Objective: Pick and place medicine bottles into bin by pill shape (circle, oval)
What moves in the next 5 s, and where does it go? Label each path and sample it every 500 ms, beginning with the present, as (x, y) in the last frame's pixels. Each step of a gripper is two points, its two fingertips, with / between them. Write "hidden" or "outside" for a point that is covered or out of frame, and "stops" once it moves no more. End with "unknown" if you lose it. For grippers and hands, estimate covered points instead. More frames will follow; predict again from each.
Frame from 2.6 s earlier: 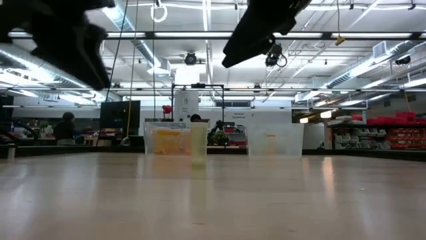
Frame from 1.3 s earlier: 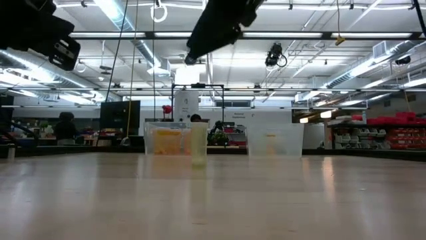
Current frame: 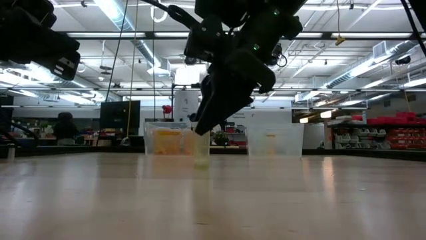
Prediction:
yellow medicine bottle: (201, 145) (201, 145) (202, 138) (210, 105) (223, 74) (238, 79) (258, 95) (270, 107) (273, 120) (276, 132) (277, 139)
robot's right gripper: (199, 131)/(196, 130) (205, 139)/(201, 137) (204, 138)/(202, 138) (212, 97)/(209, 99) (225, 59)/(224, 62) (238, 74)/(239, 76) (257, 91)/(260, 92) (269, 103)/(272, 104) (276, 129)/(279, 129) (275, 132)/(277, 133) (276, 136)/(278, 136)

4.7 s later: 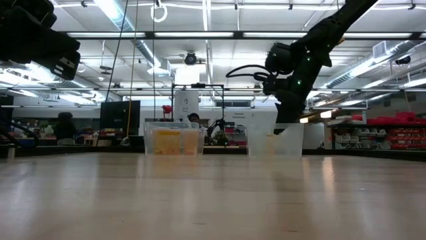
yellow medicine bottle: (277, 137) (277, 140) (278, 142) (279, 142) stops
robot's right gripper: (275, 133)/(277, 133) (274, 141)/(276, 141) (274, 141)/(276, 141) (275, 143)/(278, 143) (276, 139)/(279, 139) (279, 133)/(282, 133) (282, 128)/(285, 129) (287, 119)/(290, 121) (291, 93)/(295, 96) (301, 28)/(303, 36) outside

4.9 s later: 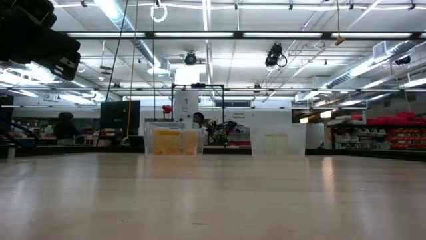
robot's left gripper: (79, 47)/(76, 45) (79, 47)/(76, 45) (79, 47)/(76, 45) (79, 47)/(76, 45) (79, 48)/(76, 45) (79, 47)/(76, 45) (79, 47)/(76, 45) (100, 41)/(98, 40) (110, 80)/(108, 79) stops
robot's right gripper: outside outside outside/(345, 15) outside/(346, 9) (365, 7)/(347, 24) (346, 39)/(335, 51) (346, 44)/(335, 55) stops

